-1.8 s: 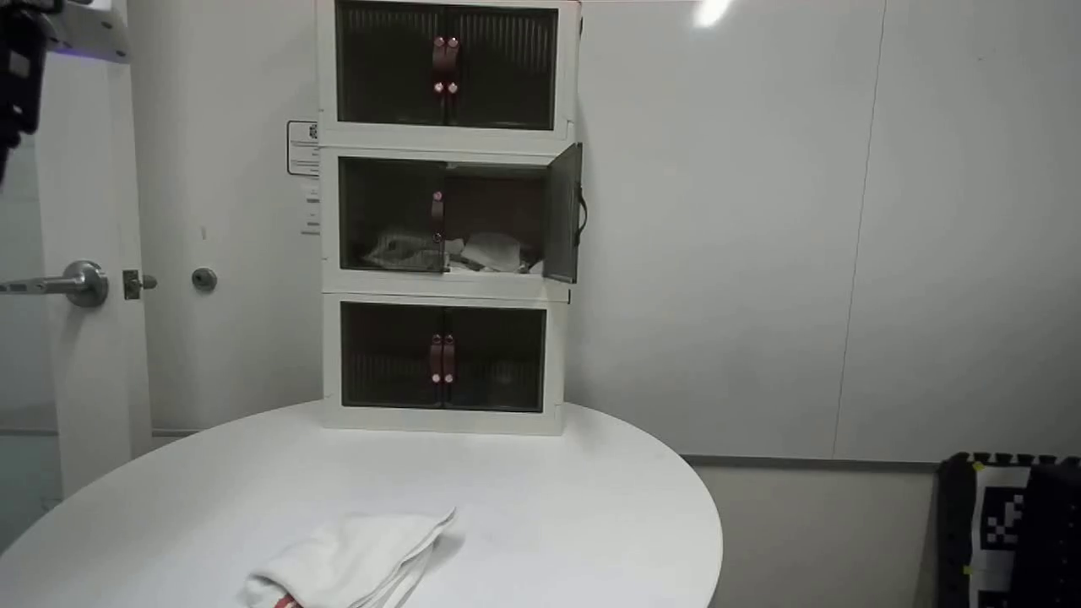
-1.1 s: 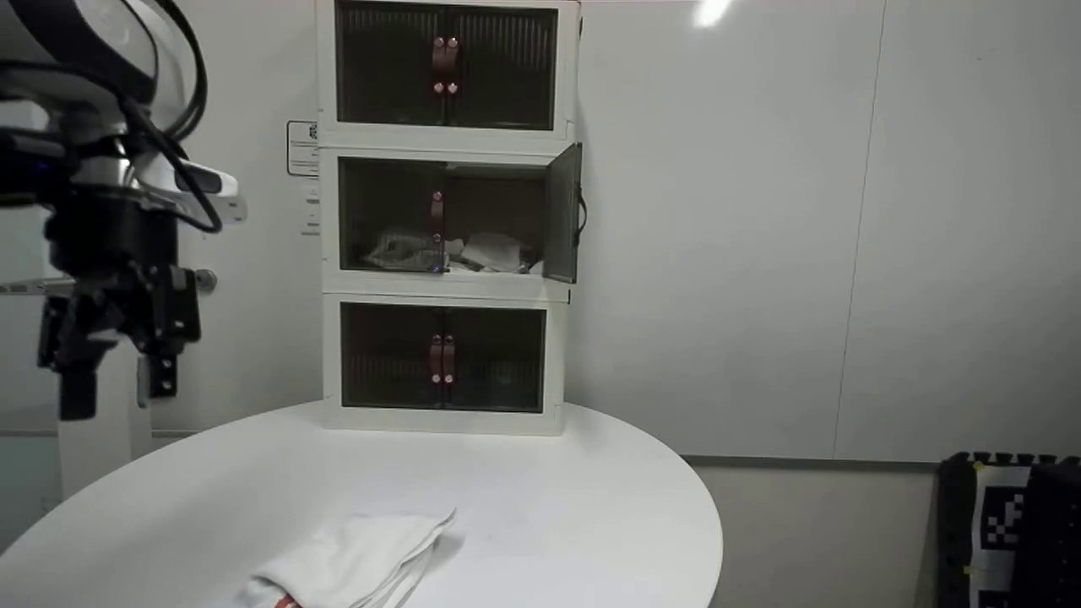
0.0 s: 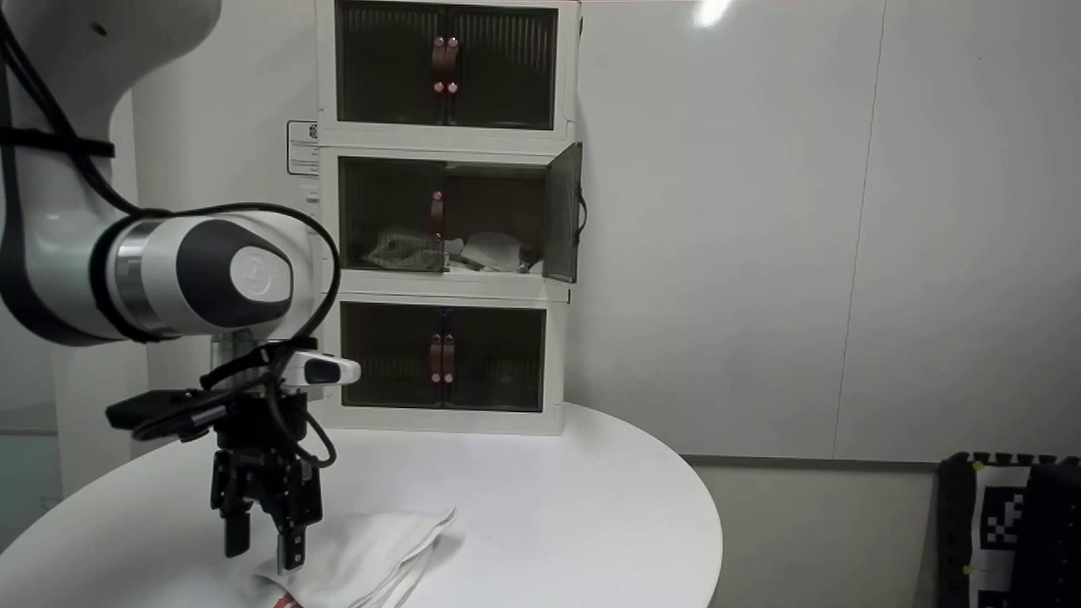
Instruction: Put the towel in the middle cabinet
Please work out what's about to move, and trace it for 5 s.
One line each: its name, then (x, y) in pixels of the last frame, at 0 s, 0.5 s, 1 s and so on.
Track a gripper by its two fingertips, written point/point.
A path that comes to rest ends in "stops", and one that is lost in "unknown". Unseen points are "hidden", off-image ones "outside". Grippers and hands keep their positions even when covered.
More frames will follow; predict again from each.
white towel with red stripe: (350, 566) (350, 566) (363, 564) (390, 553) (412, 459) (425, 387) (432, 375) (461, 368) (483, 350) (496, 302) (493, 270)
gripper: (292, 571)/(241, 555) (309, 597)/(276, 580) (320, 597)/(309, 590) (343, 574)/(337, 565) (381, 452)/(376, 447) (400, 362)/(395, 358) (399, 362)/(394, 358) (437, 361)/(433, 356) (456, 338)/(454, 333) (471, 287)/(470, 283) (472, 258)/(471, 253)

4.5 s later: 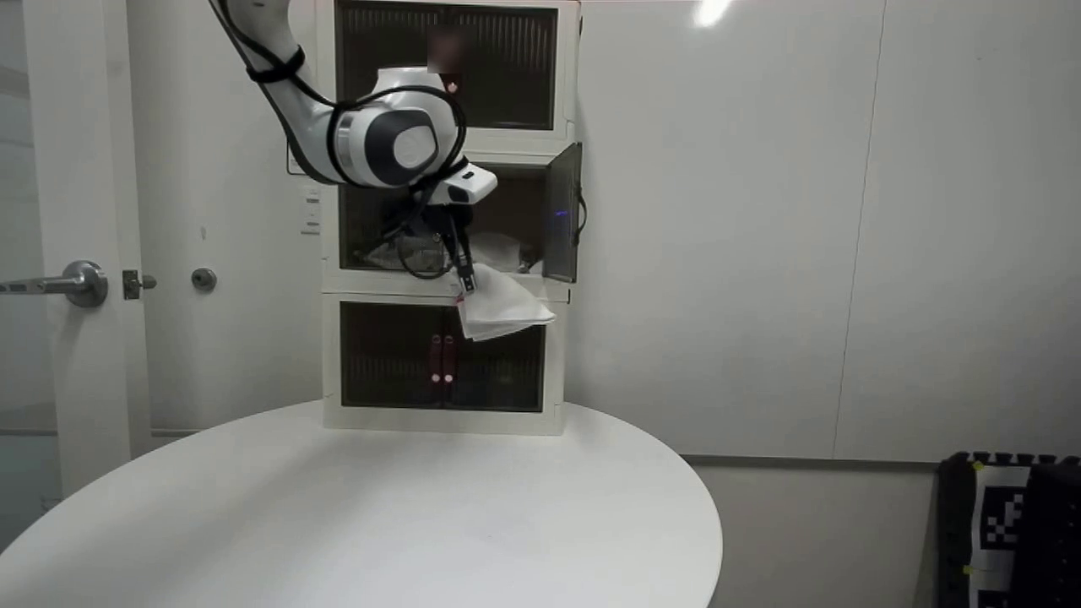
white towel with red stripe: (497, 304) (493, 272) (499, 255) (502, 254) (505, 253) (523, 251) (527, 244) (524, 238) (517, 241) (498, 237) (493, 236)
gripper: (471, 290)/(469, 286) (471, 260)/(471, 255) (483, 243)/(484, 239) (485, 241)/(486, 236) (486, 243)/(487, 237) (527, 227)/(528, 221) (524, 225)/(527, 218) (519, 210)/(523, 203) (509, 217)/(513, 210) (488, 210)/(491, 203) (479, 211)/(486, 195)

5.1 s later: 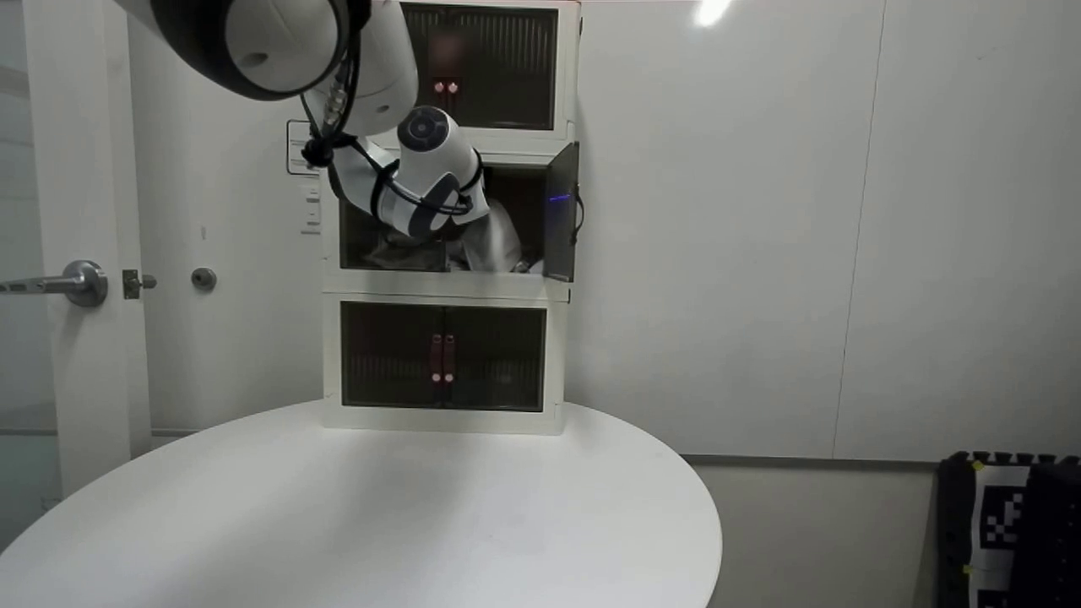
white towel with red stripe: (492, 236) (492, 236) (495, 239) (506, 247) stops
gripper: (477, 214)/(486, 193) (475, 218)/(487, 191) (472, 228)/(487, 194) (507, 268)/(520, 232) (507, 268)/(518, 233) (504, 242)/(512, 205) (496, 234)/(505, 199) (495, 240)/(493, 206) (501, 241)/(490, 208) (489, 273)/(469, 243) (473, 291)/(450, 262)

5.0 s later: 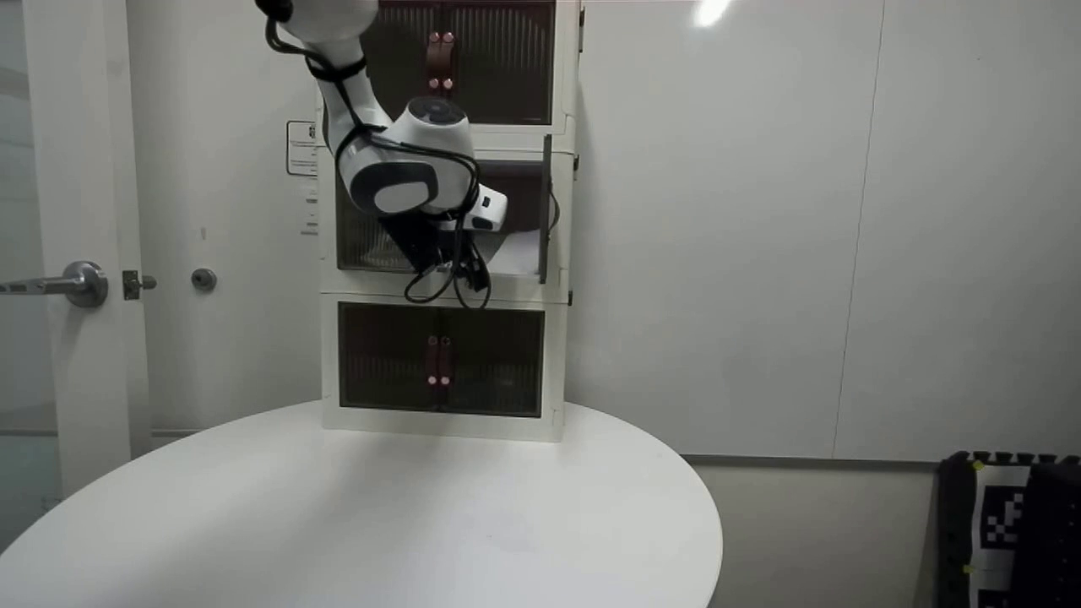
gripper: (473, 291)/(450, 262) (509, 225)/(481, 197) (505, 218)/(471, 191) (479, 198)/(435, 166) (410, 172)/(361, 130) (388, 137)/(322, 104) (379, 118)/(305, 88) (309, 199)/(219, 179) (298, 182)/(206, 190) (318, 159)/(242, 186) (317, 159)/(242, 187)

